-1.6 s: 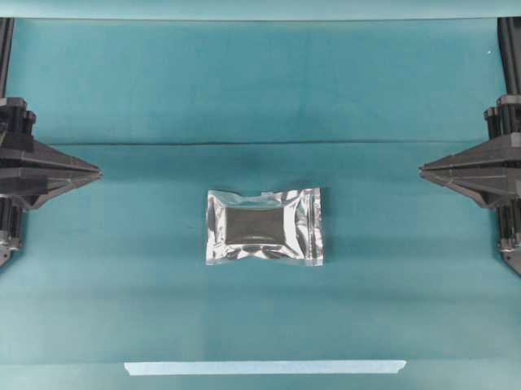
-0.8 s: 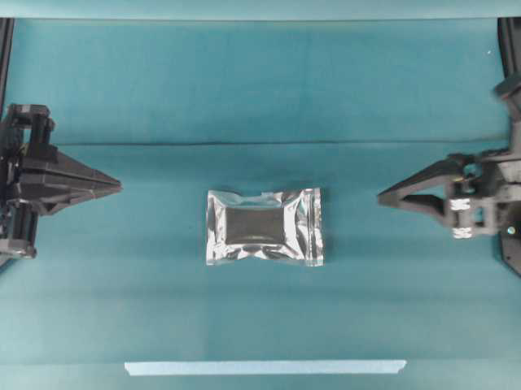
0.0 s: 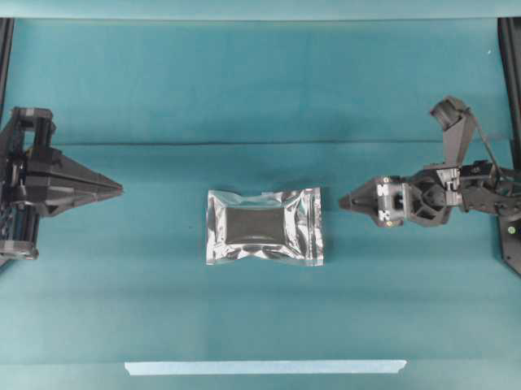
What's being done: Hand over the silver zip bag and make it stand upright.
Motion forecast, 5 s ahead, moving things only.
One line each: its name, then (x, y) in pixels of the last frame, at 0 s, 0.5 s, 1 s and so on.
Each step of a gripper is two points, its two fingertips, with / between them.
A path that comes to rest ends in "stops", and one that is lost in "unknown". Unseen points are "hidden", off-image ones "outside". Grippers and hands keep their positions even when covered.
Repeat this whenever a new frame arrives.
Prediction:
silver zip bag: (265, 227) (265, 227) (265, 227) (265, 227) (264, 227) (264, 227) (264, 228) (268, 235) (272, 234) (278, 221) (280, 212)
robot's left gripper: (122, 188)/(122, 188) (123, 186)/(123, 186) (123, 184)/(123, 184) (124, 185)/(124, 185) (124, 186)/(124, 186) (123, 185)/(123, 185) (123, 186)/(123, 186) (125, 183)/(125, 183) (124, 182)/(124, 182) (126, 171)/(126, 171) (138, 174)/(138, 174)
robot's right gripper: (337, 201)/(363, 199) (320, 213)/(348, 217) (297, 219)/(327, 223) (287, 218)/(317, 223) (288, 217)/(316, 222) (302, 218)/(305, 218) (299, 217)/(302, 217) (282, 210)/(285, 209) (294, 223)/(296, 220) (292, 200)/(294, 197) (284, 198)/(284, 193)

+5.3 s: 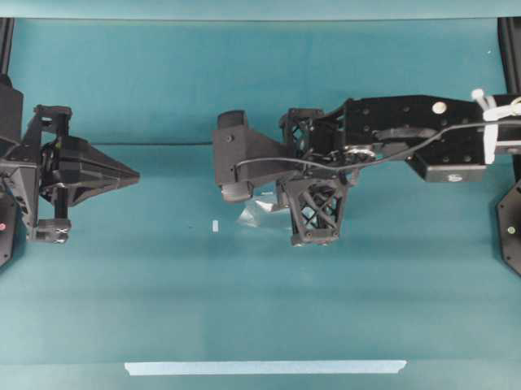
silver zip bag: (277, 210) (273, 209) (269, 209) stops
robot's left gripper: (142, 175)/(142, 175) (151, 155)/(153, 210) (157, 161)/(160, 214) (166, 159)/(169, 212) (210, 186)/(213, 237) (236, 193)/(240, 242) (246, 182)/(253, 229) (263, 195)/(268, 243) (274, 188)/(280, 236) (279, 190)/(286, 236) (279, 204)/(282, 227)
robot's right gripper: (281, 199)/(281, 195) (279, 197)/(278, 193) (269, 199)/(268, 194) (263, 203)/(262, 198) (262, 205)/(260, 201) (266, 208)/(265, 203) stops

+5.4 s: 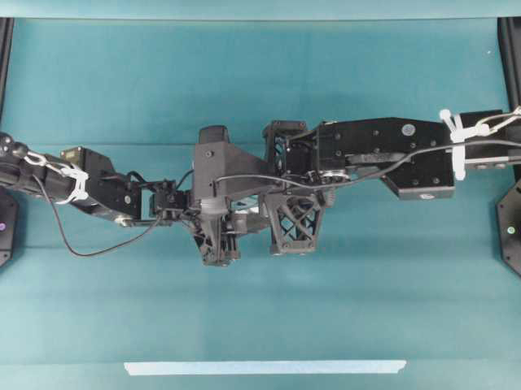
robot's left gripper: (280, 207)/(282, 223) (274, 213)/(276, 229) (272, 213)/(274, 229) (272, 213)/(273, 229) (270, 210)/(272, 225) (270, 212)/(271, 227) stops
robot's right gripper: (267, 206)/(267, 202) (267, 208)/(266, 203) (266, 208)/(266, 204) (268, 229)/(271, 195) (283, 233)/(291, 176) (307, 226)/(318, 169) (341, 225)/(349, 168) (349, 226)/(356, 169) (351, 226)/(358, 169) stops

